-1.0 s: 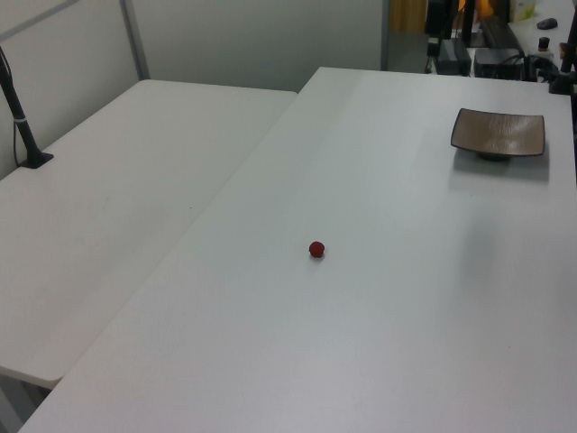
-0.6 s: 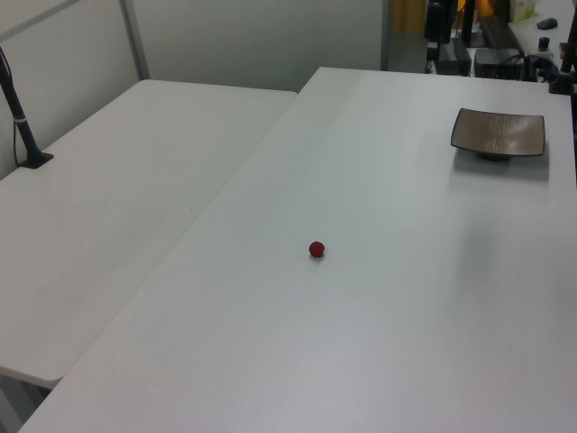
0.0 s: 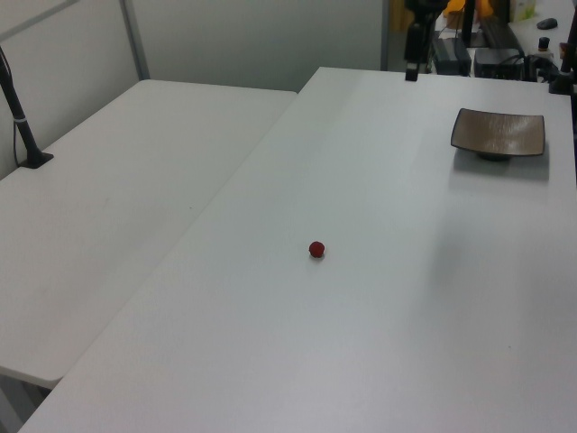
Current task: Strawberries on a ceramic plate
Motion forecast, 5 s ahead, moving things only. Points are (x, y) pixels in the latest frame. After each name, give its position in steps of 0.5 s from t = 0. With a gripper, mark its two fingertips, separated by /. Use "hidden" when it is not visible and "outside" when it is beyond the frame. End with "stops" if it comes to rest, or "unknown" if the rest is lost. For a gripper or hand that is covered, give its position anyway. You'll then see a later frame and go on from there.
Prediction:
small red strawberry: (316, 249) (316, 249) (316, 249) (316, 249) (316, 249) (316, 249) (316, 249) (316, 245) (316, 224) (341, 174) (403, 106)
gripper: (419, 66)/(410, 83) (388, 104)/(380, 121) (359, 150)/(352, 169) (337, 188)/(330, 209) (322, 221)/(315, 244) (319, 230)/(314, 253) (318, 238)/(315, 256) (317, 245)/(315, 253) (310, 232)/(308, 240) (337, 171)/(335, 178) (411, 94)/(409, 100)

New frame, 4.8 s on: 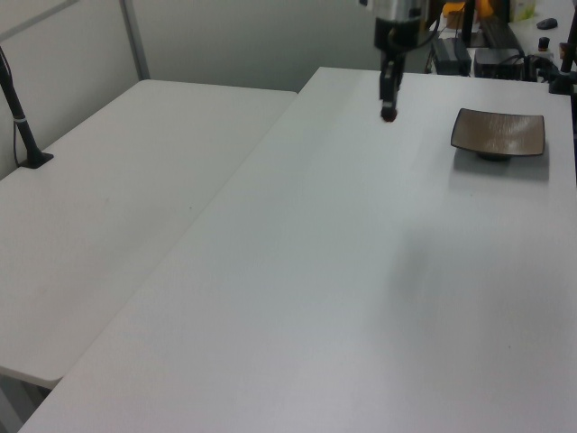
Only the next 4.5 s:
small red strawberry: (389, 114) (437, 89) (475, 76) (484, 94) (483, 124) (493, 136) stops
gripper: (391, 111)/(388, 117) (449, 72)/(449, 77) (479, 70)/(480, 74) (484, 92)/(484, 96) (486, 125)/(485, 130) (496, 132)/(495, 140) (486, 109)/(481, 123) (465, 55)/(449, 69) (451, 57)/(440, 69) (436, 70)/(429, 84)

